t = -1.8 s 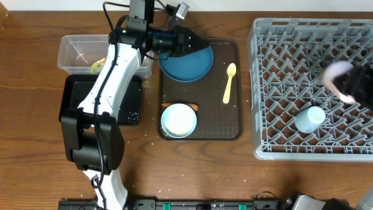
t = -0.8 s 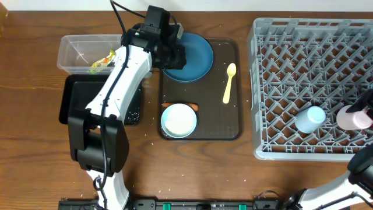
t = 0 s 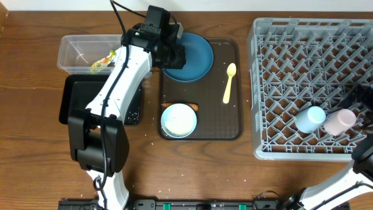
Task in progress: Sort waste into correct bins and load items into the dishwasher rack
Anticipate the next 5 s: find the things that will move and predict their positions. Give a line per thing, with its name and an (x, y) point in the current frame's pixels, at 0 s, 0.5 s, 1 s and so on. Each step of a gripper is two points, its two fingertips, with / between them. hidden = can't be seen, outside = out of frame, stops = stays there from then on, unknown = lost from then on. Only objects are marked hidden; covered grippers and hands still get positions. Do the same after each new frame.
light blue bowl: (178, 121) (178, 121) (178, 121) (178, 121) (178, 121) (178, 121) (178, 121) (178, 121) (178, 120) (176, 115) (175, 109)
white rice: (178, 121) (178, 121) (178, 121) (178, 121) (178, 121) (178, 121) (178, 121) (178, 121) (178, 121) (176, 116) (175, 109)
robot's left gripper: (178, 60)/(185, 60) (174, 56)/(182, 57) (174, 87)/(183, 88) (190, 118)/(198, 120) (193, 121)/(205, 124) (191, 124)/(205, 129) (191, 128)/(202, 132) (193, 130)/(197, 131) (193, 129)/(194, 129) (198, 120)/(199, 120) (193, 112)/(194, 112)
robot's right gripper: (340, 105)/(362, 127) (352, 56)/outside (283, 38)/(314, 42) (287, 38)/(319, 42) (288, 42)/(321, 47) (290, 44)/(324, 48) (290, 44)/(324, 48) (290, 44)/(323, 48) (290, 44)/(323, 48) (290, 45)/(323, 49) (289, 47)/(323, 52)

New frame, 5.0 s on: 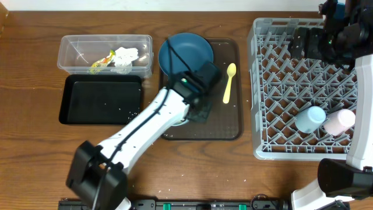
light blue bowl: (175, 109) (150, 99) (117, 94) (113, 92) (110, 90) (109, 89) (111, 85) (112, 82) (113, 80) (113, 85) (113, 87)
white rice: (175, 109) (150, 101) (117, 97) (111, 98) (105, 99) (102, 109) (102, 109) (103, 107) stops
robot's left gripper: (193, 112)/(194, 112) (168, 97)/(168, 97) (129, 86)/(130, 86) (114, 83)/(114, 83) (110, 81)/(110, 80) (108, 80)/(108, 79) (108, 76)/(108, 75) (107, 73)/(107, 73) (106, 71)/(106, 71) (106, 72)/(106, 72) (107, 78)/(107, 77)

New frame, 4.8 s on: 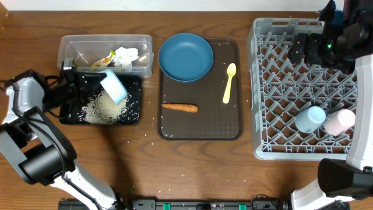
light blue bowl: (114, 87) (111, 87) (110, 88) (109, 88) (107, 88) (106, 89) (107, 87) (108, 86) (109, 84) (125, 87) (134, 89)
robot's left gripper: (107, 77)/(107, 77) (106, 77)/(105, 77) (104, 78)/(104, 77) (101, 77)/(100, 76) (102, 80)/(102, 79) (102, 80)/(101, 80) (103, 83)/(103, 83) (107, 81)/(107, 81) (116, 77)/(116, 76) (142, 84)/(142, 84) (150, 86)/(150, 86)
robot's right gripper: (289, 55)/(323, 59) (289, 55)/(324, 60) (289, 55)/(324, 60) (289, 55)/(324, 60) (289, 55)/(324, 60) (289, 55)/(324, 60) (289, 54)/(324, 59) (289, 54)/(324, 59) (289, 54)/(324, 59) (298, 54)/(333, 60) (322, 54)/(357, 67)

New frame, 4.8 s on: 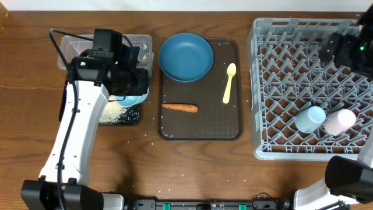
light blue bowl: (131, 89) (139, 90) hidden (210, 118) (215, 115) (214, 117) (217, 121) stops
robot's left gripper: (146, 85)/(147, 85) (158, 89)/(158, 89) (188, 99)/(189, 99) (224, 132)/(224, 132) (228, 129)/(228, 130) (227, 130)/(228, 131) (219, 122)/(225, 128) (178, 84)/(192, 87) (173, 96)/(187, 94) (176, 106)/(190, 99) (180, 112)/(193, 104)

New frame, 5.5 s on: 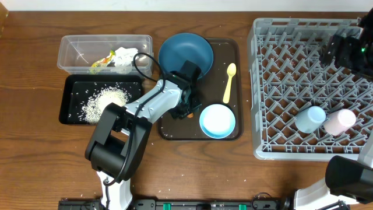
carrot: (177, 110) (164, 106) (137, 99) hidden (109, 101) hidden hidden hidden hidden (111, 100) (111, 100)
robot's left gripper: (187, 113)/(193, 110) (180, 107)/(186, 106) (151, 100)/(157, 97) (112, 97)/(116, 91) (113, 103)/(116, 96) (108, 106)/(116, 91) (119, 78)/(139, 68) (181, 97)/(200, 103) (191, 112)/(206, 118) (195, 114)/(207, 118) (197, 114)/(206, 118)
robot's right gripper: (321, 57)/(356, 70) (321, 57)/(356, 70) (321, 57)/(356, 70) (321, 57)/(356, 70) (321, 58)/(356, 70) (321, 58)/(356, 70) (320, 56)/(355, 69) (310, 54)/(345, 65) stops

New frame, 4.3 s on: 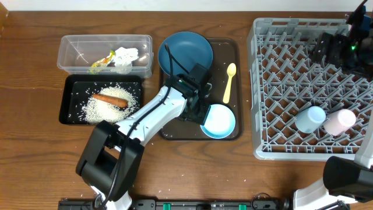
light blue bowl: (217, 121) (217, 121) (217, 121) (216, 122) (212, 120) (215, 110) (218, 92) (217, 90) (212, 99) (211, 105) (210, 105)
robot's left gripper: (192, 114)/(205, 119) (196, 114)/(206, 118) (198, 116)/(205, 119) (201, 118)/(202, 118) (197, 116)/(197, 116) (201, 111)/(201, 111) (205, 95)/(206, 95) (206, 92)/(206, 92) (193, 98)/(194, 98) (192, 100)/(196, 101) (172, 93)/(180, 93)
robot's right gripper: (310, 55)/(344, 65) (310, 55)/(344, 65) (310, 55)/(344, 65) (310, 55)/(344, 65) (310, 55)/(345, 65) (305, 52)/(339, 61) (290, 48)/(321, 55) (280, 45)/(310, 50) (257, 41)/(287, 42) (234, 50)/(264, 50) (216, 61)/(242, 59)

